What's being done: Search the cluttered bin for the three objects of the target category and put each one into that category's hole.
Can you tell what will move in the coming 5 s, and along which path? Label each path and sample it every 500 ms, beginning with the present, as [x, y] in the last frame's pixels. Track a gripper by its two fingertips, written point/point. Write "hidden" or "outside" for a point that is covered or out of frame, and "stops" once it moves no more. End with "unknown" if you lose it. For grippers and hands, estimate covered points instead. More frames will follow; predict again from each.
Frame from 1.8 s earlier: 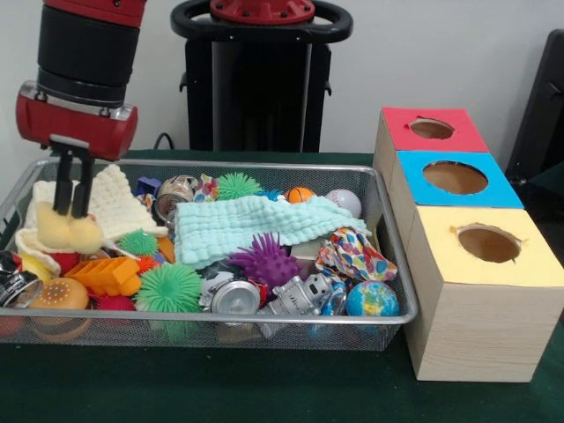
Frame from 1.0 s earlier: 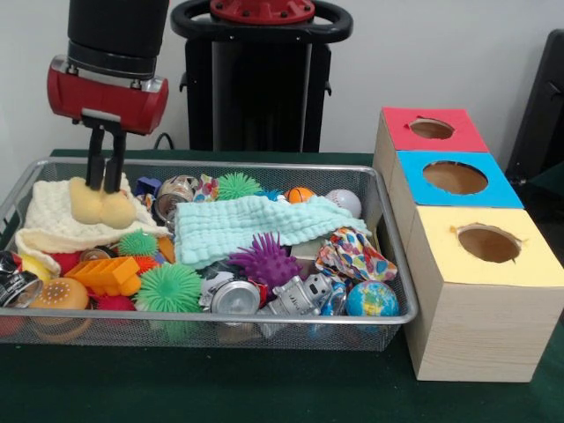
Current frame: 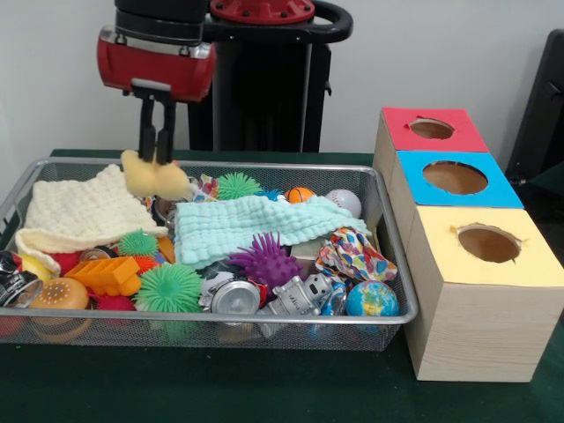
yellow plush toy: [155, 176] [185, 177] [200, 178] [223, 178] [247, 167] [278, 153] [308, 140] [340, 128] [367, 115] [386, 101] [410, 96]
gripper: [146, 160]/[146, 160] [179, 160]/[179, 160] [194, 161]/[194, 161] [217, 161]/[217, 161] [241, 150]/[241, 150] [272, 135]/[272, 135] [302, 122]/[302, 122] [333, 112]/[333, 112] [363, 97]/[363, 97] [382, 85]/[382, 85] [406, 80]/[406, 80]

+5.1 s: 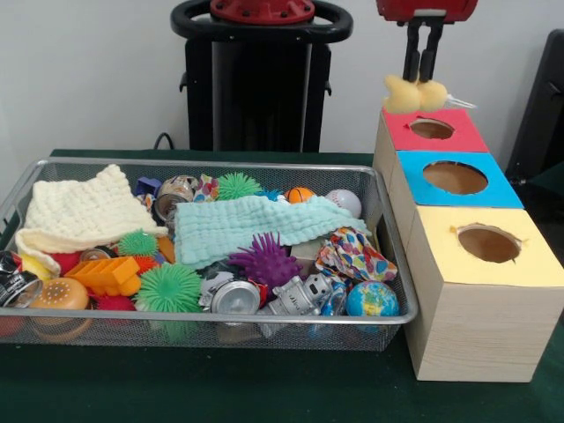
yellow plush toy: [414, 95] [428, 93] [422, 98] [413, 103] [412, 122] [408, 137] [401, 143] [402, 139] [408, 132] [416, 113] [428, 72]
gripper: [413, 79]/[413, 79] [426, 77]/[426, 77] [418, 83]/[418, 83] [409, 89]/[409, 89] [412, 109]/[412, 109] [401, 132]/[401, 132] [394, 131]/[394, 131] [398, 126]/[398, 126] [406, 117]/[406, 117] [414, 93]/[414, 93] [426, 47]/[426, 47]

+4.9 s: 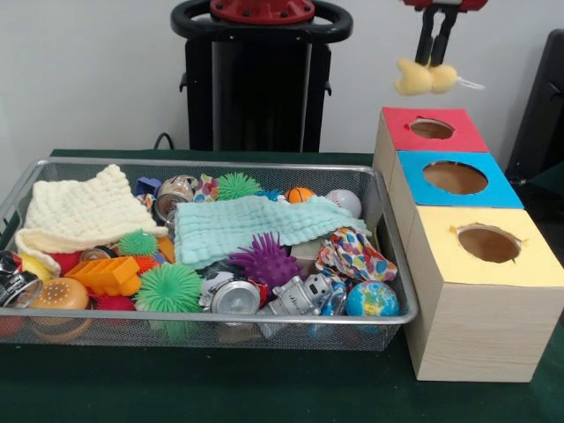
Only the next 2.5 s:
yellow plush toy: [426, 78] [436, 49] [437, 38] [425, 40] [418, 40] [419, 40]
gripper: [421, 67]/[421, 67] [434, 29]/[434, 29] [437, 17]/[437, 17] [423, 24]/[423, 24] [414, 25]/[414, 25] [415, 24]/[415, 24]

